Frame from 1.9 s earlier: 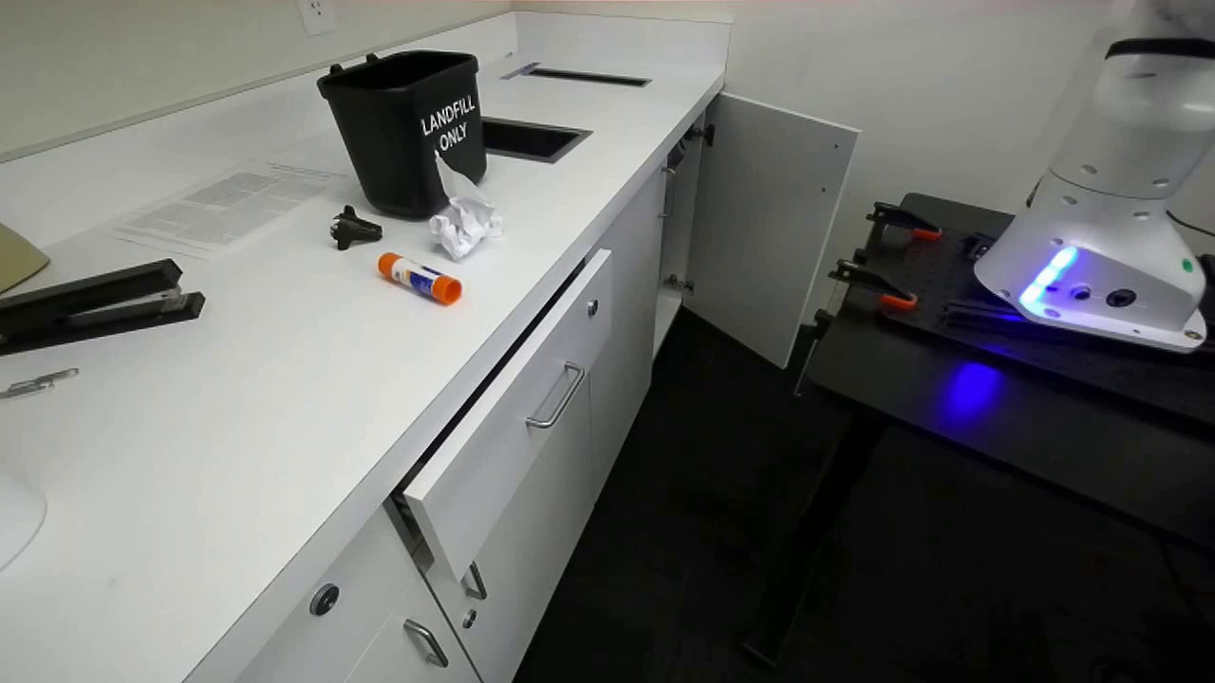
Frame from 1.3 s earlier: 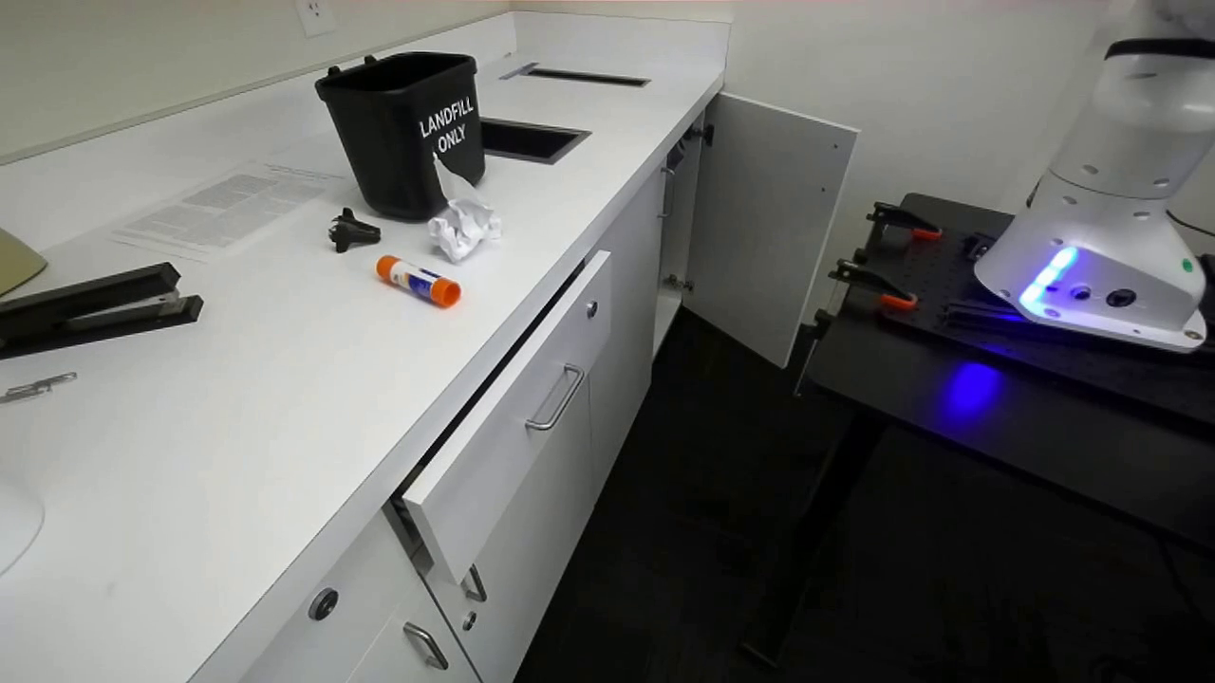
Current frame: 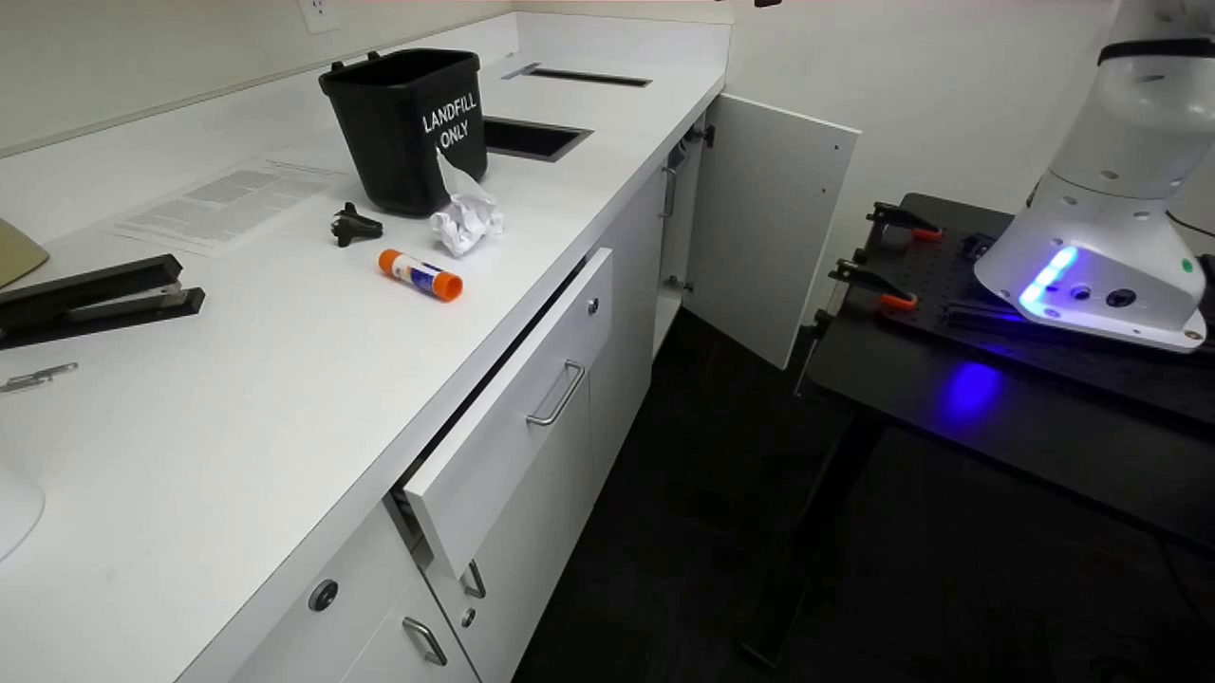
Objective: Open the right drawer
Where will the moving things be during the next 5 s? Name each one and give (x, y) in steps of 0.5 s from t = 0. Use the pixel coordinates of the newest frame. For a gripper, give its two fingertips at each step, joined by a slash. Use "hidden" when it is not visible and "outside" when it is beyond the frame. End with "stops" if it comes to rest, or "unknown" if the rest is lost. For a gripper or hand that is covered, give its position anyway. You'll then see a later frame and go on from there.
gripper: (722, 1)/(763, 6) (736, 42)/(810, 58) (776, 118)/(895, 151) (770, 127)/(877, 172) (762, 224)/(844, 291) (761, 294)/(835, 362) (750, 283)/(816, 350) (744, 331)/(777, 403) (741, 337)/(767, 408) (705, 320)/(715, 387) (656, 358)/(657, 416)

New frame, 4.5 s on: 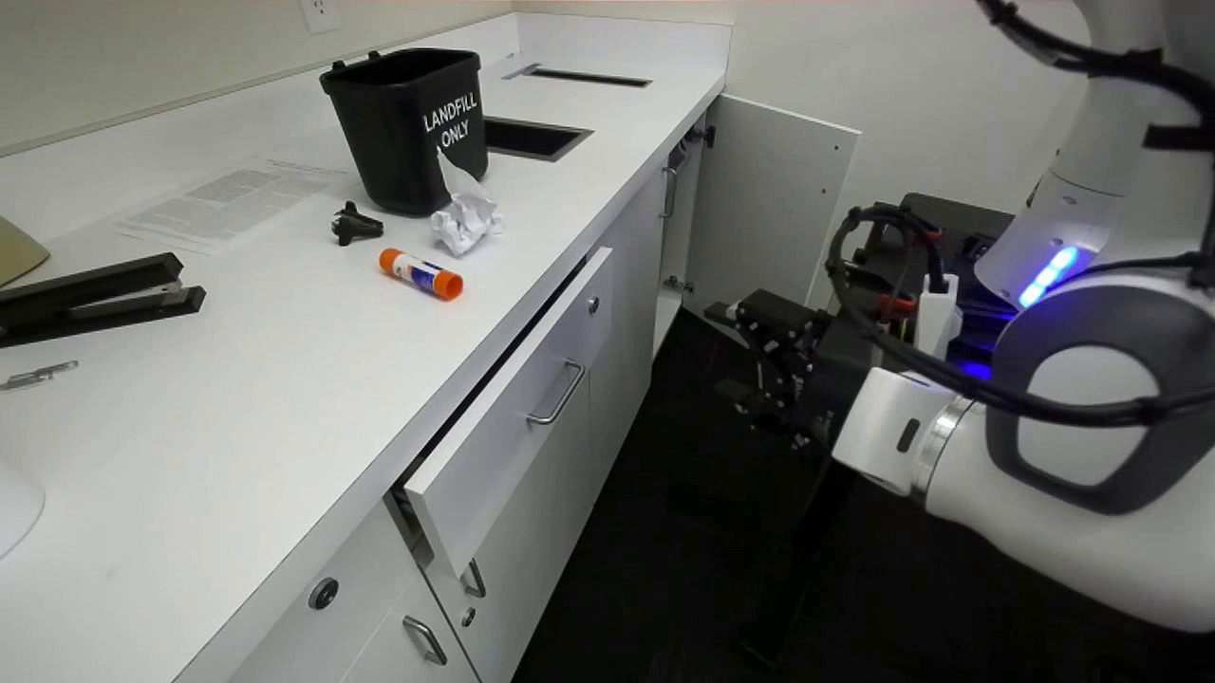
white drawer with metal handle: (513, 404) (513, 404) (513, 404) (513, 404) (513, 404) (513, 404) (516, 405) (526, 409) (561, 420) (584, 429) (594, 434)
gripper: (710, 319)/(720, 386) (659, 356)/(660, 414) (643, 370)/(642, 426) (615, 370)/(615, 424) (579, 362)/(582, 413) (553, 371)/(557, 411) (550, 391)/(550, 403) (575, 402)/(575, 407) (658, 426)/(657, 431) (712, 443)/(711, 448) (727, 451)/(725, 460)

